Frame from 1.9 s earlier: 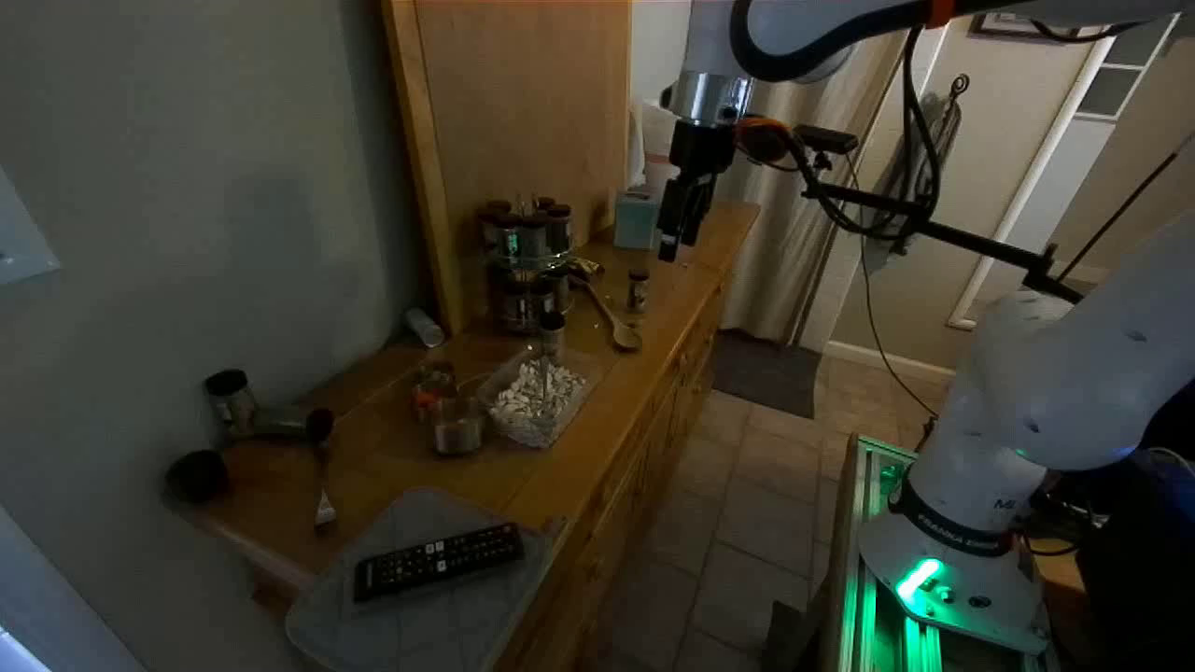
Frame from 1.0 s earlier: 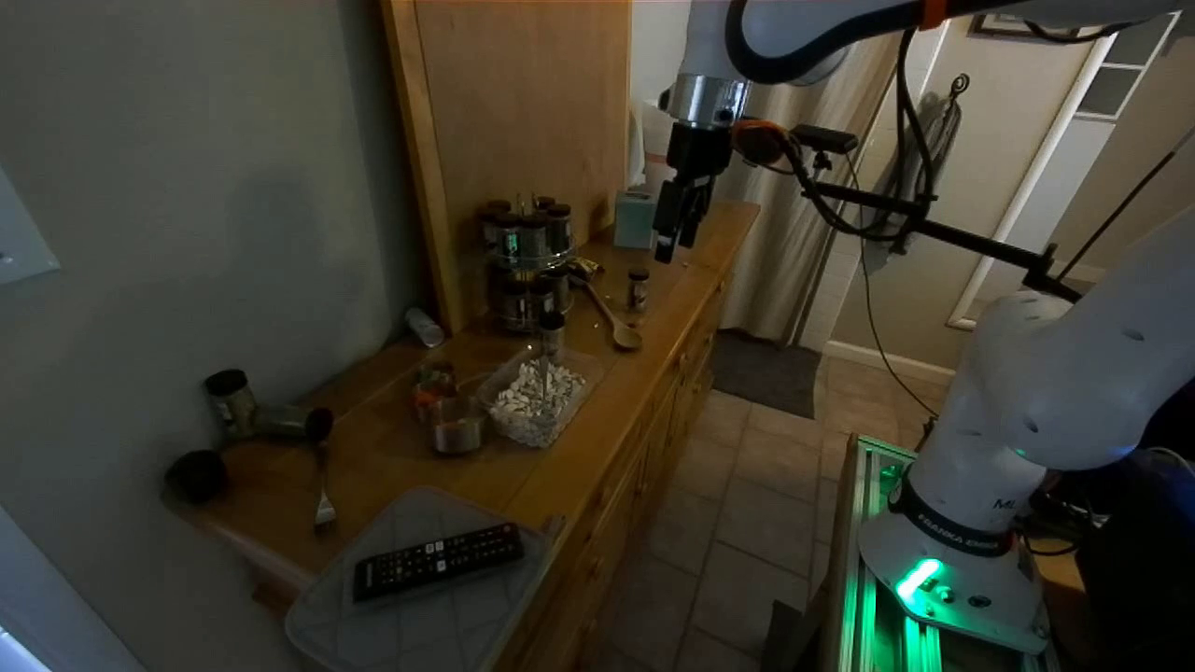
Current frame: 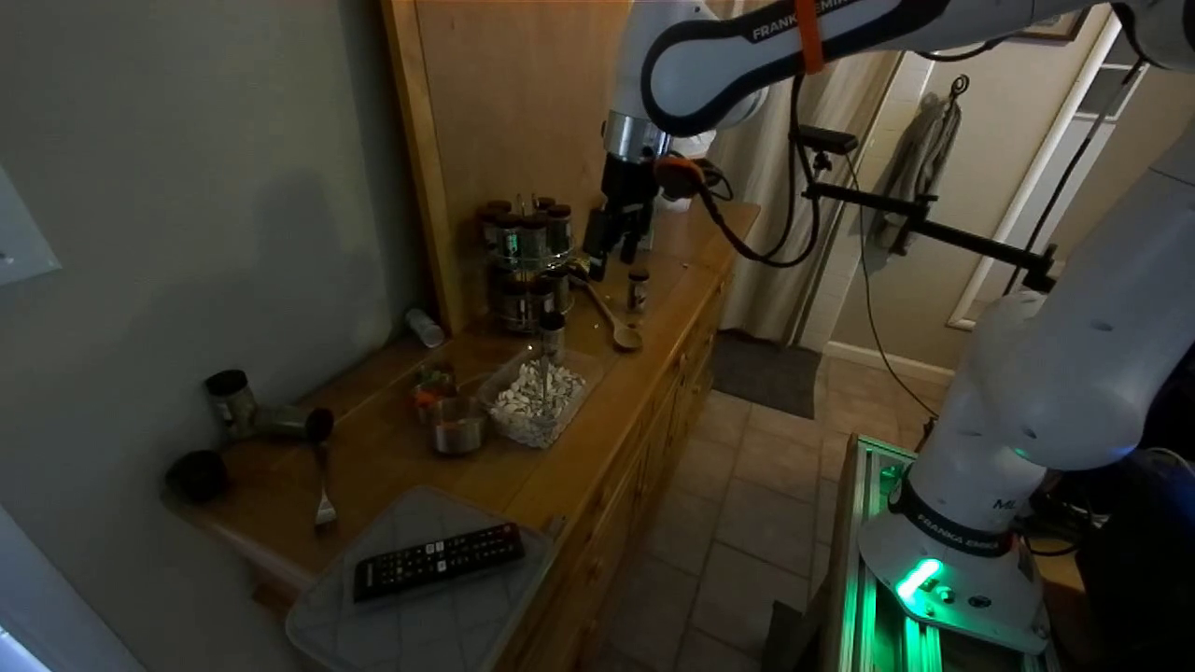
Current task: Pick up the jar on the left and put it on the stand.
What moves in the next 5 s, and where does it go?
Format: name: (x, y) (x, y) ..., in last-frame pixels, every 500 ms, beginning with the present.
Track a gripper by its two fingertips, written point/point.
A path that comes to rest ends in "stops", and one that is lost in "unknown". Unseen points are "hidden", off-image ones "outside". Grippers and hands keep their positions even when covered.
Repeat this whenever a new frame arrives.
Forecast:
spice jar with black lid: (553, 336) (553, 336) (553, 336) (553, 336) (553, 336) (553, 336) (553, 336) (553, 336) (556, 335) (578, 330) (600, 324)
gripper: (626, 261)/(598, 277) (609, 269)/(583, 286) (607, 268)/(581, 285) (605, 280)/(579, 300) (600, 281)/(568, 301) (585, 291)/(549, 310) (568, 307)/(531, 323) (571, 320)/(534, 337) (569, 324)/(538, 338) (564, 328)/(544, 338) (577, 316)/(559, 327)

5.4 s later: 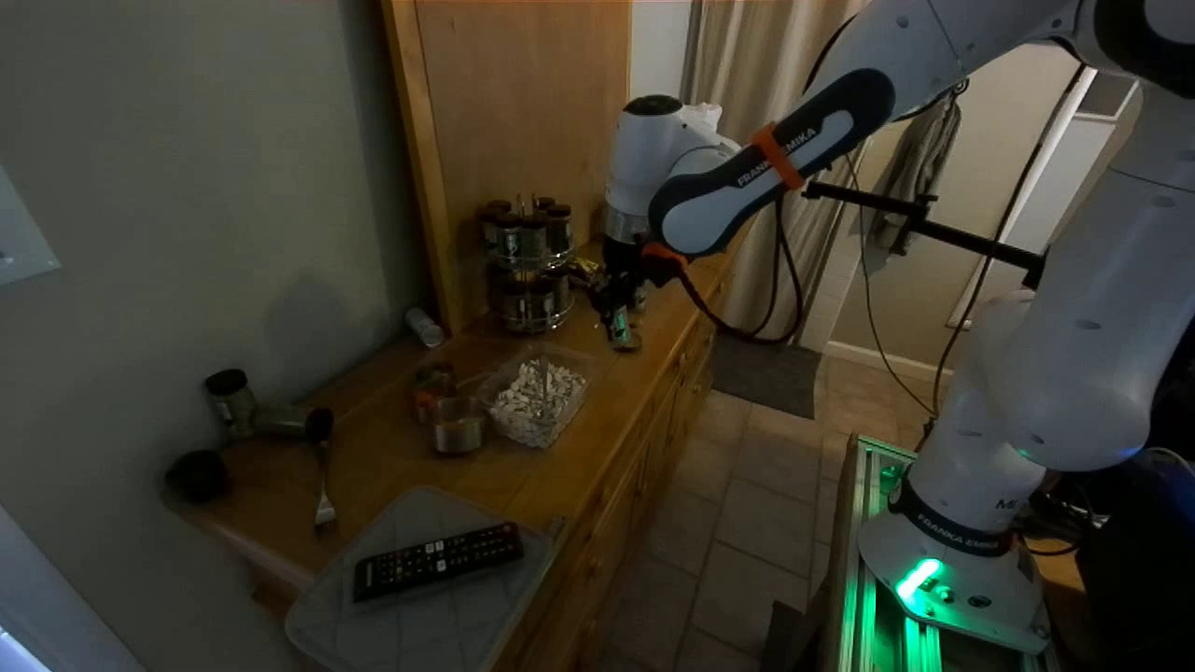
spice jar with black lid: (618, 319) (625, 317) (614, 303) (600, 290) (593, 291) (586, 288) (576, 285) (567, 290) (561, 291) stops
gripper: (622, 308)/(607, 321) (631, 307)/(615, 320) (625, 290)/(610, 302) (604, 277)/(589, 289) (599, 283)/(585, 295) (594, 279)/(580, 291) (587, 273)/(574, 285) (576, 281)/(563, 293) (575, 275)/(563, 287) (572, 279)/(561, 292) (567, 284)/(556, 297)

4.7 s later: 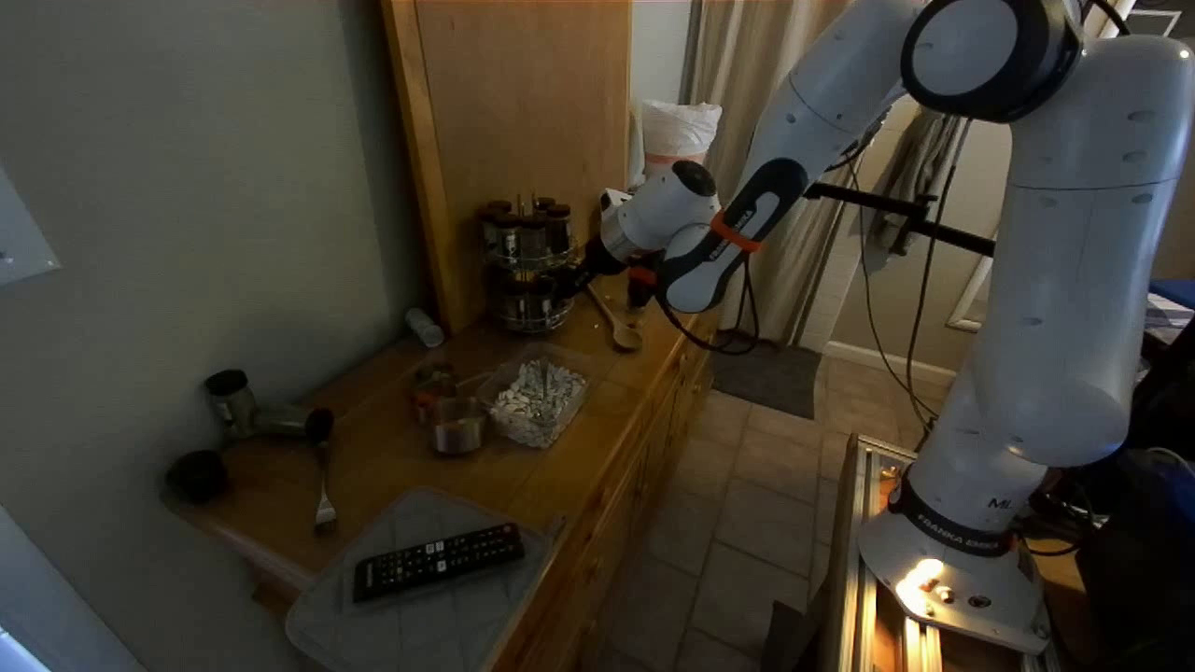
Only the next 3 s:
gripper: (569, 283)/(558, 296) (567, 284)/(556, 297) (570, 285)/(558, 297) (570, 287)/(557, 298) (579, 285)/(559, 300) (590, 293)/(563, 310) (620, 297)/(593, 315)

